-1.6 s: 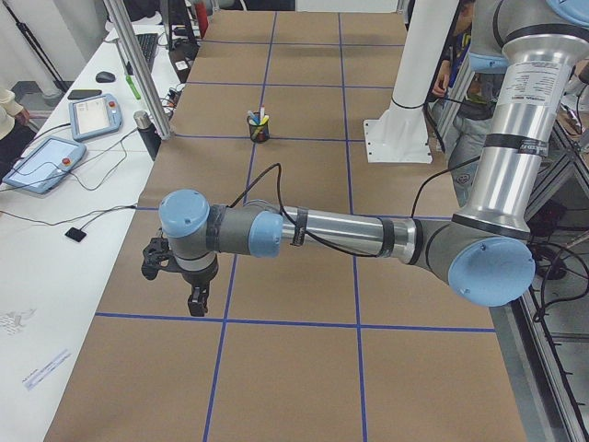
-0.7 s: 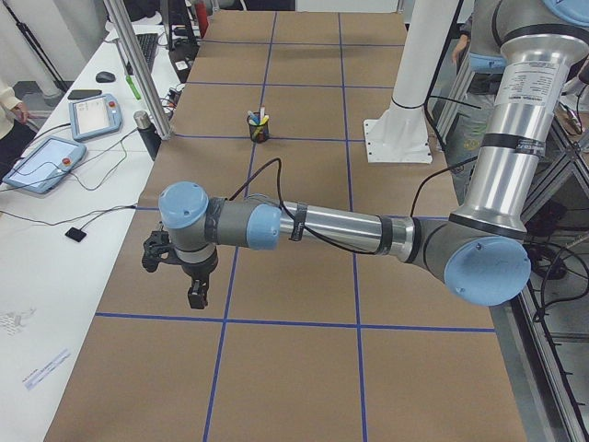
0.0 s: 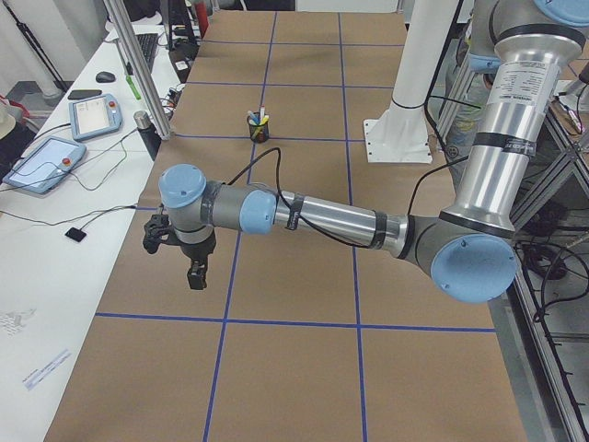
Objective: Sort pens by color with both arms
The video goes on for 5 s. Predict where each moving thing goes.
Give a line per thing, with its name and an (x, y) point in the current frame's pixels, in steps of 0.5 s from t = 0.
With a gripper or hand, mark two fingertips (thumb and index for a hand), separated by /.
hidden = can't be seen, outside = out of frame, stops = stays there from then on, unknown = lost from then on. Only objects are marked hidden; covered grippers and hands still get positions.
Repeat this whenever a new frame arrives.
robot's left gripper: (202, 286)/(209, 254) (207, 260)/(211, 232) (212, 226)/(214, 201) (217, 205)/(218, 182) (229, 182)/(228, 160) (238, 170)/(237, 148) (241, 163)/(240, 141) stops
robot's right gripper: outside (252, 11)/(261, 5) (241, 31)/(252, 24) (239, 55)/(251, 45) (236, 80)/(247, 67) (239, 102)/(248, 91) (248, 111)/(255, 101) (253, 117)/(258, 109) stops

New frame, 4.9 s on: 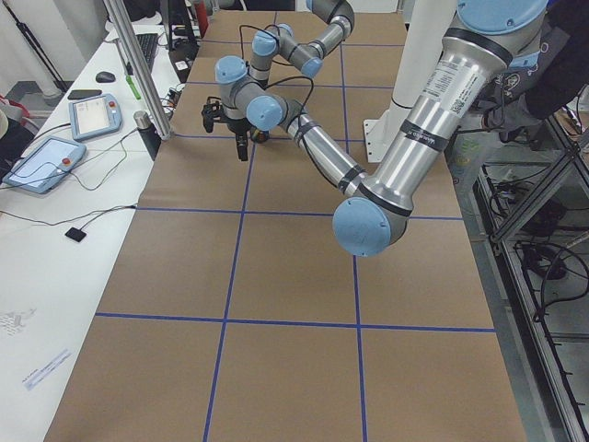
robot's left gripper: (244, 160)/(244, 139) (245, 160)/(244, 139) (245, 160)/(245, 139) (245, 159)/(245, 138) (245, 159)/(245, 138) (246, 153)/(245, 132) (249, 135)/(242, 117) (253, 120)/(240, 105) (267, 110)/(250, 100) (276, 116)/(259, 107) (272, 115)/(255, 107)
robot's right gripper: (251, 116)/(254, 109) (249, 116)/(252, 110) (250, 119)/(253, 113) (251, 118)/(253, 115) (250, 115)/(252, 112) (239, 96)/(241, 94) (231, 75)/(232, 72) (239, 71)/(241, 69) (229, 77)/(229, 75) (221, 79)/(221, 77) (218, 83)/(218, 81)

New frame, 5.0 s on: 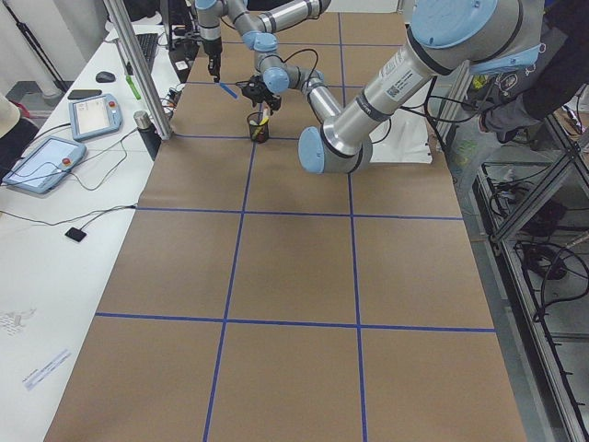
blue pen: (228, 90) (227, 101) (226, 111) (225, 121) stops
white marker with red cap: (261, 123) (261, 123) (261, 123) (261, 123) (261, 121) (262, 112) (263, 103) (250, 92) (226, 89) (212, 95) (213, 106)
robot's left gripper: (272, 115)/(255, 107) (272, 116)/(260, 110) (272, 115)/(265, 111) (270, 111)/(267, 110) (269, 110)/(266, 108) (268, 104)/(265, 102) (273, 91)/(269, 89) (263, 83)/(261, 80) (238, 84)/(236, 81) (220, 93)/(220, 90) (223, 104)/(223, 100)
robot's right gripper: (218, 83)/(218, 81) (219, 91)/(219, 89) (220, 94)/(220, 91) (215, 91)/(217, 82) (213, 60)/(219, 50) (228, 23)/(235, 15) outside outside outside outside outside

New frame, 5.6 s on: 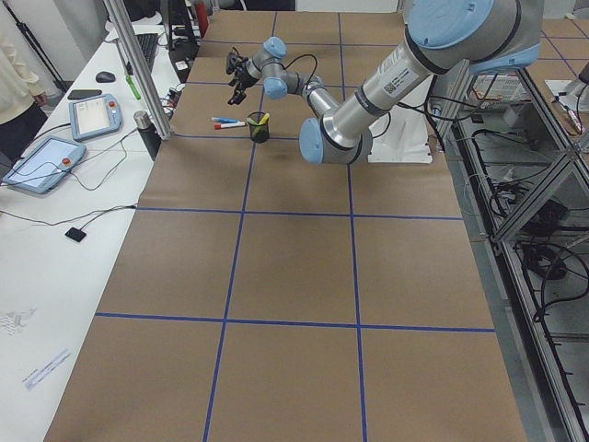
person's hand: outside outside outside outside outside outside outside outside (72, 59)/(79, 66) (81, 62)/(89, 69) (95, 68)/(103, 72)
robot's left gripper: (229, 104)/(230, 89) (229, 103)/(231, 85) (237, 134)/(240, 116) (246, 184)/(248, 164) (243, 220)/(248, 197) (240, 257)/(248, 232) (236, 276)/(244, 250) stops
robot's right gripper: outside outside outside outside (268, 2)/outside (256, 28)/(263, 20) (254, 65)/(254, 56) (248, 98)/(244, 87) (246, 107)/(243, 96) (254, 116)/(250, 106) (259, 121)/(255, 111)

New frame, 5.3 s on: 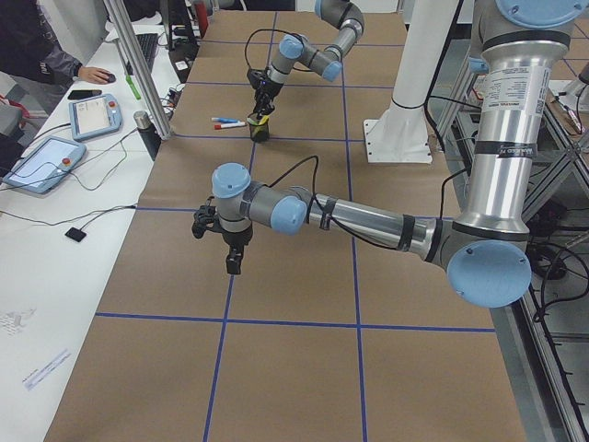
person's hand: (104, 71)/(112, 75) (104, 71)/(112, 75) (104, 71)/(112, 75) (104, 71)/(112, 75) (104, 71)/(112, 75) (104, 71)/(112, 75) (104, 71)/(112, 75) (104, 71)/(112, 75) (108, 68)/(116, 72) (123, 57)/(130, 61) (138, 46)/(145, 50)

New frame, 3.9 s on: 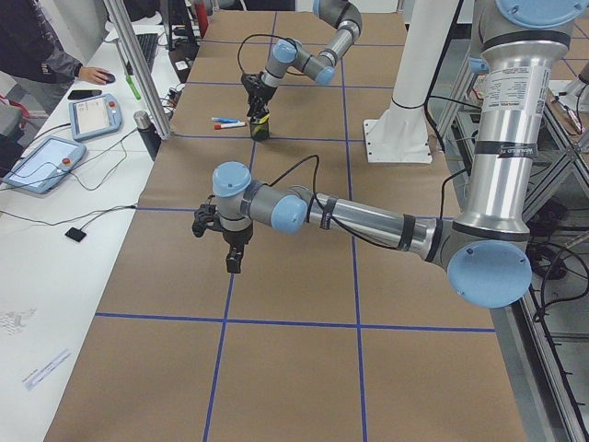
green pen: (258, 128) (258, 128) (258, 128) (258, 128) (257, 126) (255, 120) (253, 114) (238, 95) (220, 87) (214, 94) (221, 99)
person's hand: (104, 71)/(112, 75) (119, 60)/(127, 64) (134, 48)/(142, 53) (147, 39)/(155, 43) (147, 39)/(155, 43) (147, 38)/(154, 43) (146, 38)/(154, 42) (114, 45)/(121, 50) (88, 54)/(95, 61) (84, 60)/(90, 68) outside
robot's right gripper: (251, 123)/(248, 118) (251, 122)/(248, 117) (248, 121)/(245, 115) (246, 119)/(244, 113) (245, 117)/(244, 114) (246, 117)/(245, 114) (244, 111)/(243, 109) (229, 86)/(228, 84) (204, 71)/(203, 69) (202, 85)/(201, 83) (211, 93)/(210, 91)

